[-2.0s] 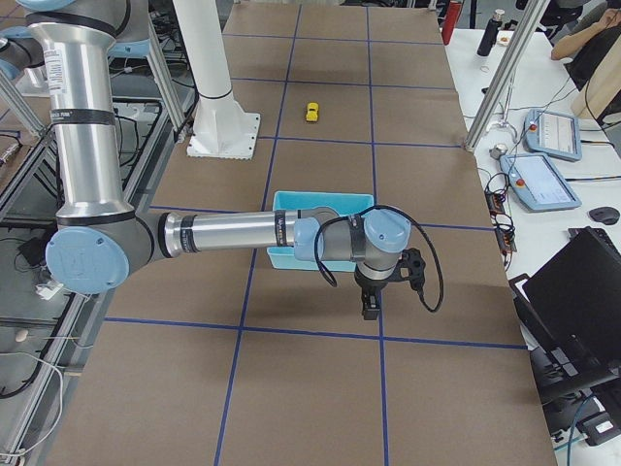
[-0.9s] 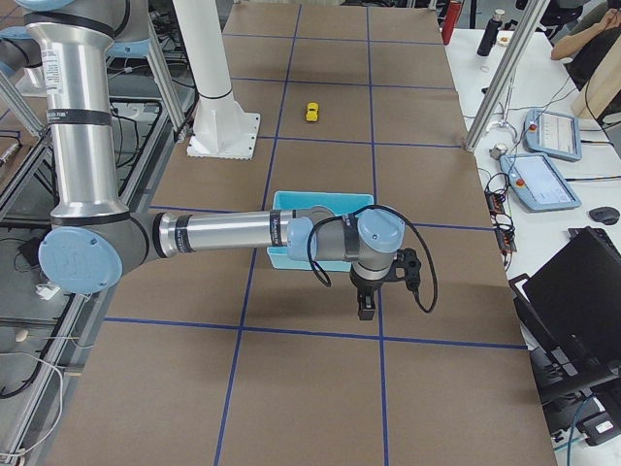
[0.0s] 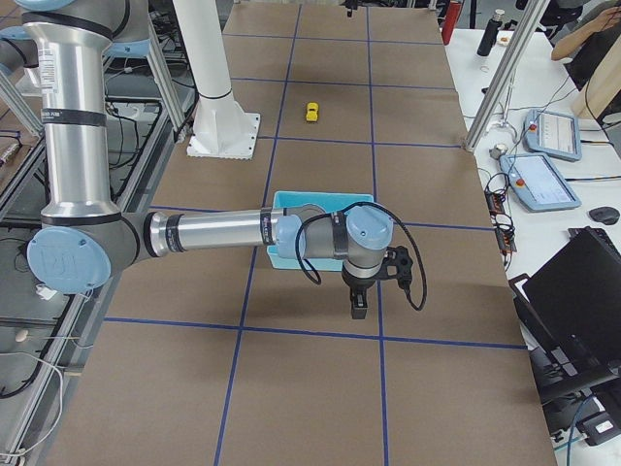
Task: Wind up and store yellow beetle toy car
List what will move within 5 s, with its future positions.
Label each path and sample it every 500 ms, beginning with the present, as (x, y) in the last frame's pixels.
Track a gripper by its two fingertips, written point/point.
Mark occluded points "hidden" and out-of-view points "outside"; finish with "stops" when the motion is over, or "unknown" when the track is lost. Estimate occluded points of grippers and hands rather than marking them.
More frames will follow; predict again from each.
yellow beetle toy car: (311, 112) (311, 112) (311, 112) (311, 112) (311, 112) (311, 112) (311, 112) (311, 112) (311, 109) (311, 104) (316, 94)
robot's left gripper: (354, 7)/(349, 14) (357, 42)/(345, 47) (340, 63)/(323, 65) (333, 76)/(313, 76) (328, 92)/(308, 92) (322, 103)/(302, 102) (321, 109)/(302, 109) (321, 113)/(304, 113) (317, 115)/(306, 115) (317, 111)/(306, 110) (319, 87)/(308, 88)

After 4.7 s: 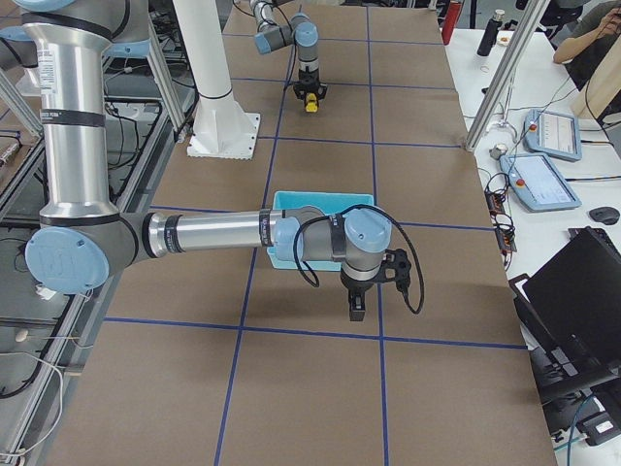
yellow beetle toy car: (310, 102) (320, 88) (329, 73) (335, 75) (340, 80) (341, 83) (339, 83) (339, 83) (339, 81) stops
robot's left gripper: (317, 102)/(306, 103) (322, 78)/(312, 79) (334, 73)/(324, 73) (345, 80)/(335, 80) (347, 85)/(337, 85) (346, 87)/(336, 86) (343, 86)/(333, 86) (343, 86)/(333, 86) (343, 85)/(333, 84) stops

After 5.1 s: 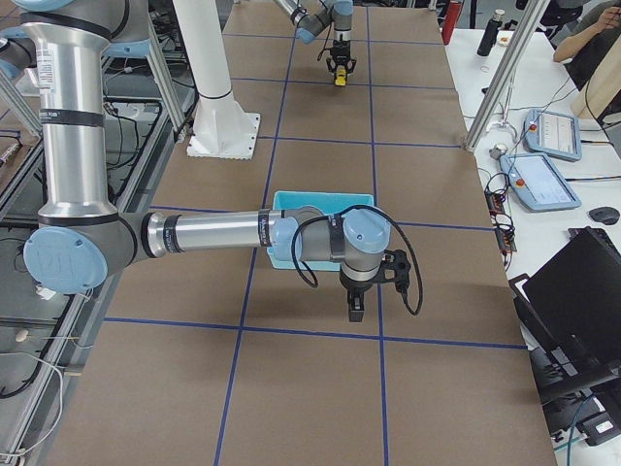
yellow beetle toy car: (341, 77) (340, 74) (339, 72) (339, 71) (339, 69) (339, 69) (338, 68) (338, 68) (338, 67) (336, 85) (330, 125)
robot's left gripper: (344, 80)/(335, 80) (344, 77)/(334, 77) (344, 76)/(334, 75) (344, 74)/(334, 73) (342, 72)/(333, 72) (342, 72)/(333, 72) (343, 72)/(333, 71) (342, 72)/(333, 71) (342, 70)/(333, 70) (346, 67)/(330, 67) (354, 56)/(336, 56)

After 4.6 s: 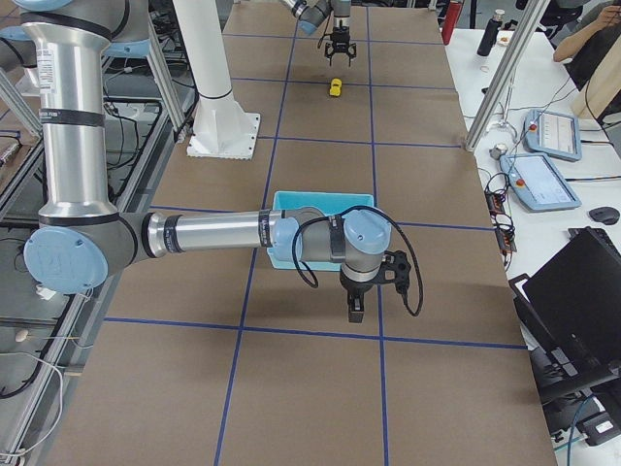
yellow beetle toy car: (336, 87) (329, 132) (322, 176) (319, 195) stops
robot's left gripper: (348, 66)/(330, 65) (355, 54)/(337, 54) (362, 32)/(346, 35) (360, 6)/(351, 13) outside outside stops
robot's right gripper: (351, 282)/(352, 316) (352, 281)/(353, 315) (362, 274)/(365, 308) (378, 250)/(386, 282) (394, 181)/(411, 204) (353, 133)/(375, 145) (323, 137)/(347, 142) (314, 155)/(338, 157) (308, 168)/(333, 169) (306, 178)/(330, 178) (306, 182)/(330, 181)

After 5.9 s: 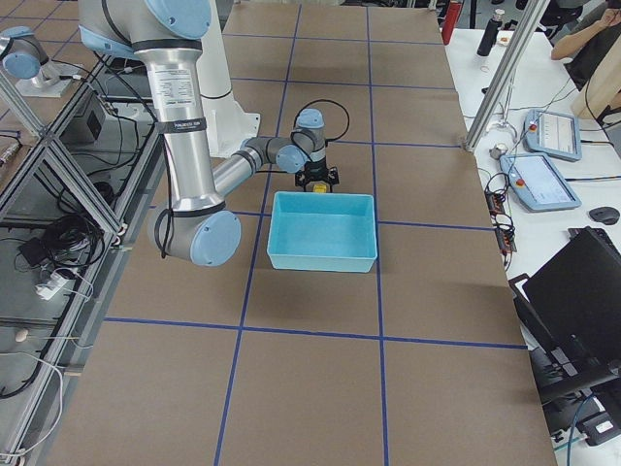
yellow beetle toy car: (319, 195) (319, 195) (327, 177) (335, 157) (330, 163) (321, 196) (326, 228) (320, 233) (316, 235) stops
robot's right gripper: (307, 193)/(330, 191) (310, 193)/(327, 192) (314, 182)/(326, 181) (328, 150)/(341, 149) (326, 153)/(340, 152) (310, 195)/(324, 193) (318, 225)/(332, 224) (312, 231)/(326, 230) (307, 227)/(320, 227) (302, 218)/(329, 217) (325, 209)/(353, 217)

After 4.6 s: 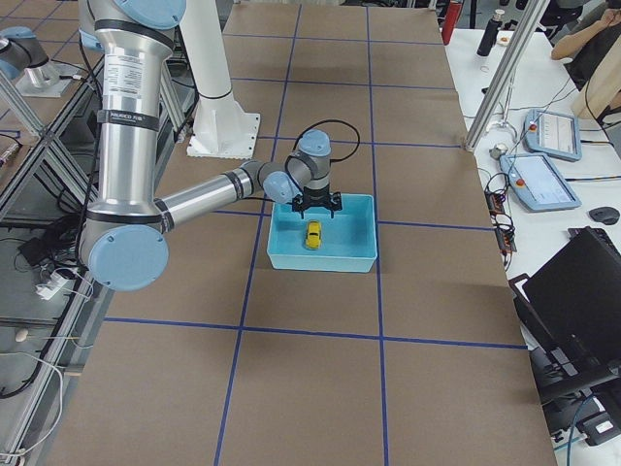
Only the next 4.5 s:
robot's right gripper: (304, 217)/(331, 216) (330, 207)/(358, 218) (353, 225)/(367, 253) (355, 274)/(359, 307) (349, 291)/(350, 325) (348, 298)/(350, 332) stops

